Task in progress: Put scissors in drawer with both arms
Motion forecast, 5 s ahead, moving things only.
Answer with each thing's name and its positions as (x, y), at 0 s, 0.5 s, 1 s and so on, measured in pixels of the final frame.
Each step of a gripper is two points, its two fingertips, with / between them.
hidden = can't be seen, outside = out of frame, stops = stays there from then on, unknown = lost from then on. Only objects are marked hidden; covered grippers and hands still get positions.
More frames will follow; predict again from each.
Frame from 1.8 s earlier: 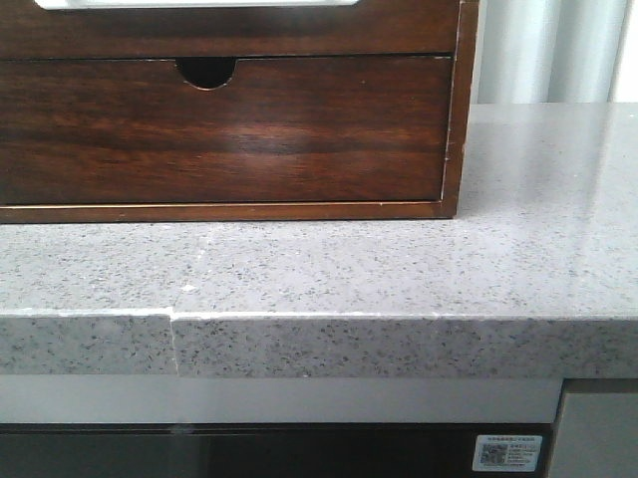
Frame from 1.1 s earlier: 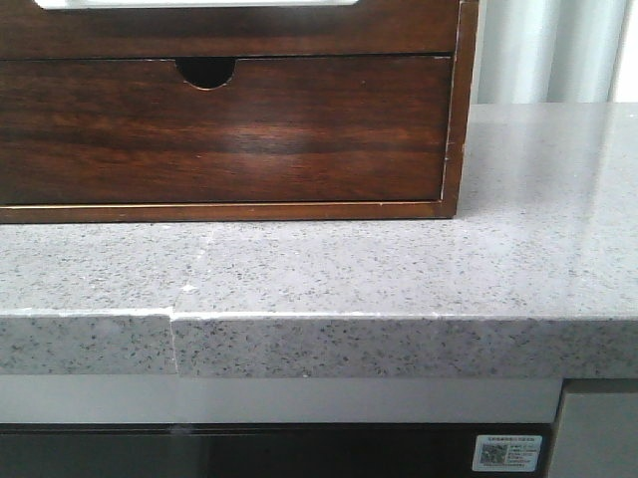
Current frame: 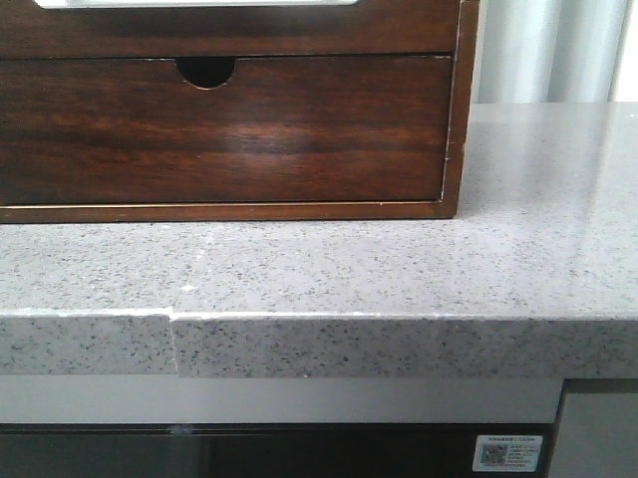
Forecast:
dark wooden drawer with white handle: (225, 27) (225, 27) (225, 27) (225, 27) (225, 27) (225, 27) (225, 27) (225, 27) (225, 27) (243, 33) (259, 44)
left gripper: outside outside outside outside outside outside (88, 26)/(80, 17) (100, 18)/(91, 9) (103, 6)/(94, 1) outside outside

